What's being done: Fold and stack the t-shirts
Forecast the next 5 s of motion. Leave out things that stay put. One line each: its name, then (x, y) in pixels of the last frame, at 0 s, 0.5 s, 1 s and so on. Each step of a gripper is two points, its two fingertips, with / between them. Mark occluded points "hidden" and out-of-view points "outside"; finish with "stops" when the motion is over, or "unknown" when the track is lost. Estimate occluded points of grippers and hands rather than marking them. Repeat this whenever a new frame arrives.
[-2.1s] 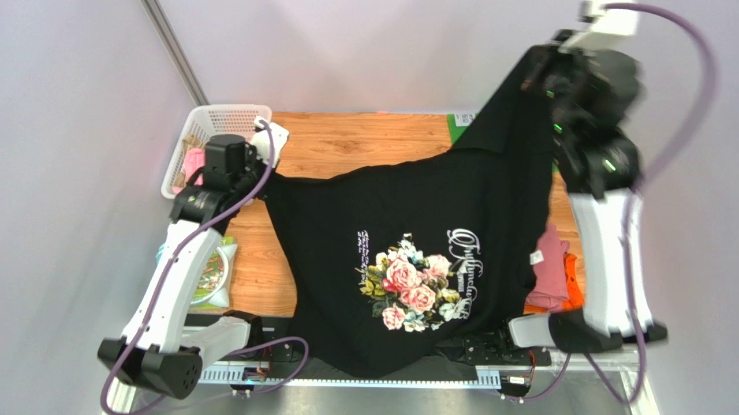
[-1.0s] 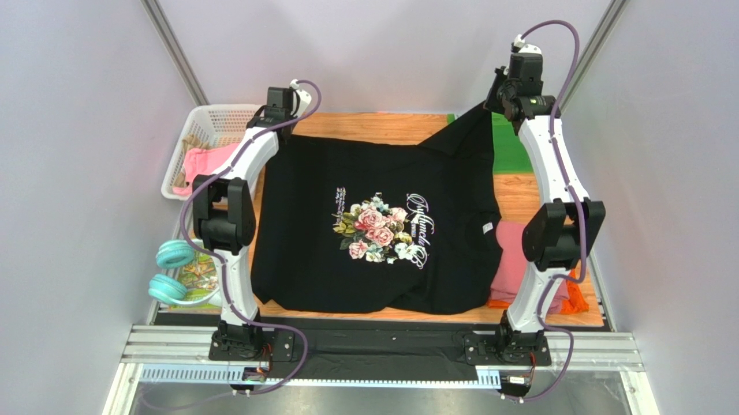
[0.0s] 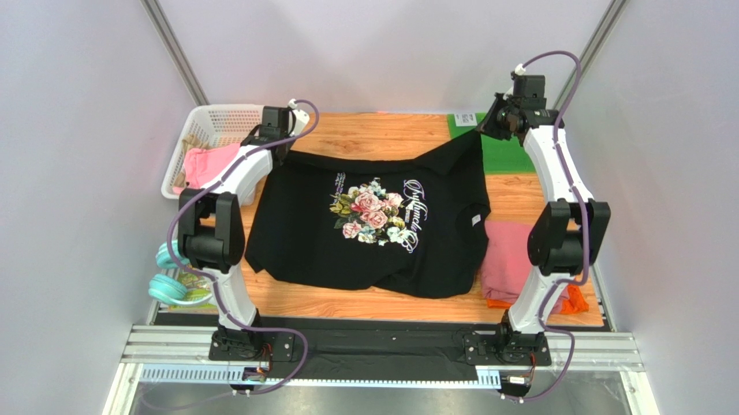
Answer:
robot's left gripper: (268, 151)/(268, 151) (267, 154)/(267, 154) (265, 169)/(267, 170) (260, 153)/(280, 166) (299, 148)/(312, 158) (300, 153)/(312, 162) (295, 160)/(306, 168) (284, 168)/(294, 175) (282, 169)/(293, 175) (286, 172)/(297, 177) (276, 171)/(286, 175)
robot's right gripper: (479, 129)/(479, 129) (480, 142)/(480, 142) (472, 197)/(479, 200) (474, 169)/(481, 172) (463, 188)/(465, 189) (473, 186)/(474, 186) (476, 198)/(476, 198) (476, 204)/(476, 204) (476, 200)/(476, 200) (472, 175)/(472, 175) (477, 166)/(480, 168)

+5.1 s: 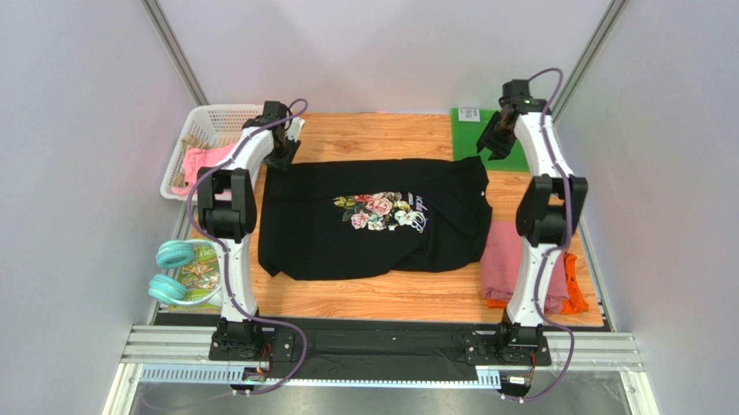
folded dusty-pink t-shirt: (525, 264) (525, 264) (525, 264) (525, 264) (533, 270) (545, 276) (552, 273) (551, 266) stops
folded orange t-shirt: (537, 279) (537, 279) (537, 279) (537, 279) (544, 284) (556, 291) stops
robot's left gripper: (275, 168)/(285, 172) (275, 140)/(286, 145) (300, 148)/(311, 154) (294, 135)/(306, 141) (264, 119)/(277, 124) (258, 113)/(272, 118) (268, 138)/(281, 143) (270, 153)/(282, 158) (293, 184)/(304, 189) (303, 204)/(312, 209) (306, 214)/(314, 220)
robot's right gripper: (481, 152)/(490, 158) (487, 220)/(495, 225) (505, 255)/(515, 261) (502, 263)/(512, 269) (508, 273)/(513, 277) (528, 287)/(531, 290) (533, 261)/(537, 265) (502, 229)/(513, 236) (430, 207)/(438, 207) (435, 207)/(445, 205) (440, 209)/(442, 208)

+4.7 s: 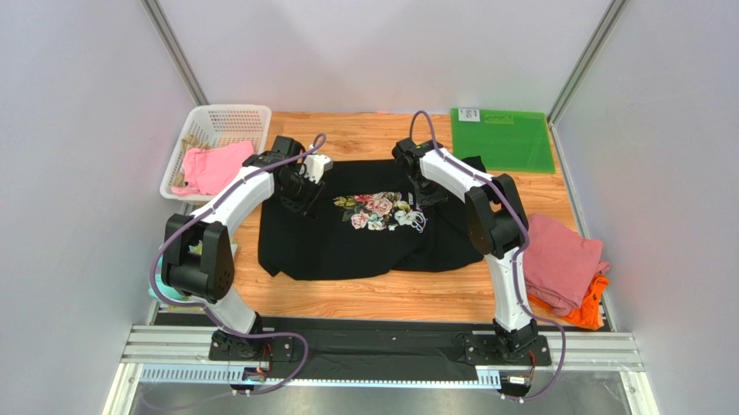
robot's right gripper: (436, 211)/(445, 209) (442, 200)/(442, 200) (450, 176)/(462, 177) (443, 208)/(460, 207) (453, 227)/(466, 226) (436, 229)/(449, 226) (437, 222)/(449, 218) (447, 214)/(447, 214) (457, 200)/(457, 200) (461, 224)/(472, 222) (420, 227)/(429, 225)

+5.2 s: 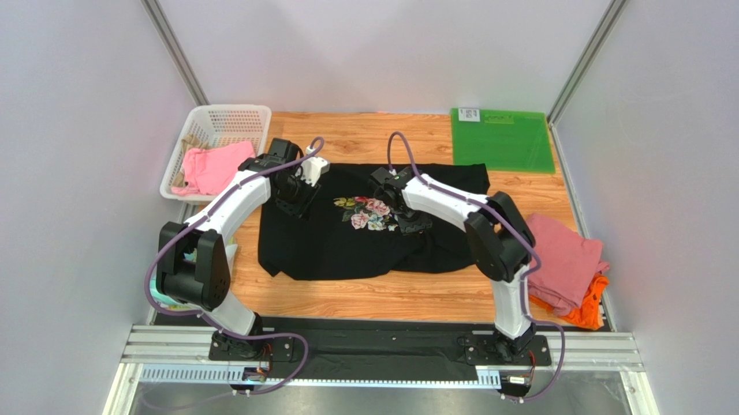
robot's right gripper: (420, 233)/(428, 231) (425, 221)/(432, 219) (433, 217)/(435, 216) (447, 206)/(447, 206) (419, 224)/(423, 226) (437, 213)/(446, 216) (423, 241)/(432, 239) (436, 253)/(444, 253) (436, 244)/(443, 244) (440, 224)/(445, 225) (453, 217)/(459, 218)

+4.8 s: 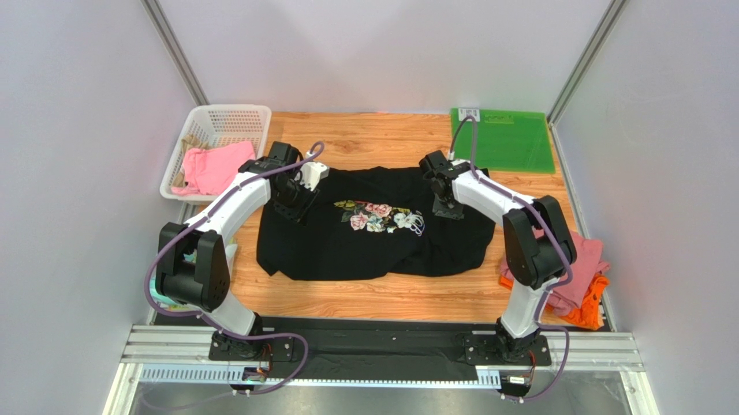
robot's left gripper: (298, 219)/(306, 224) (298, 218)/(306, 224) (297, 218)/(306, 223) (287, 172)/(297, 175) (280, 213)/(290, 215) (279, 187)/(289, 188) (272, 194)/(283, 195) (274, 203)/(277, 204) (268, 202)/(268, 202) (259, 198)/(279, 205) (284, 197)/(305, 206)
robot's right gripper: (449, 218)/(453, 219) (444, 224)/(453, 226) (445, 240)/(454, 241) (455, 245)/(464, 247) (456, 246)/(465, 249) (455, 247)/(463, 249) (455, 246)/(463, 248) (455, 245)/(462, 247) (456, 247)/(463, 249) (456, 248)/(463, 250) (445, 249)/(453, 251)

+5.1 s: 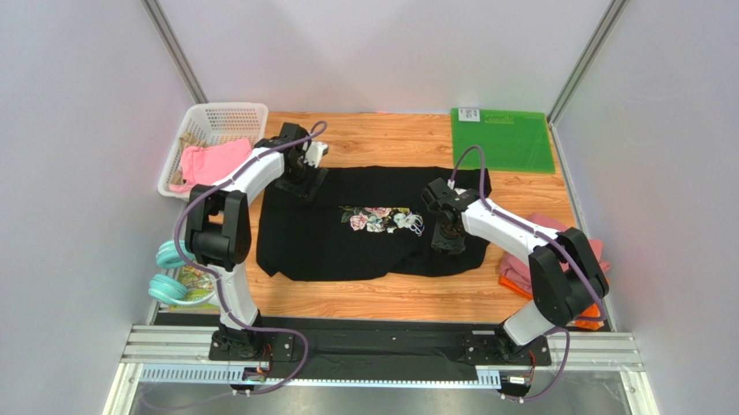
robot's left gripper: (294, 194)/(313, 203) (300, 182)/(319, 189) (301, 197)/(310, 201) stops
robot's right gripper: (442, 250)/(450, 252) (428, 242)/(435, 243) (438, 241)/(444, 243) (456, 231)/(463, 233) (462, 214)/(469, 216) (443, 211)/(453, 214) (430, 240)/(438, 241) (428, 229)/(436, 231) (434, 229)/(441, 231) stops

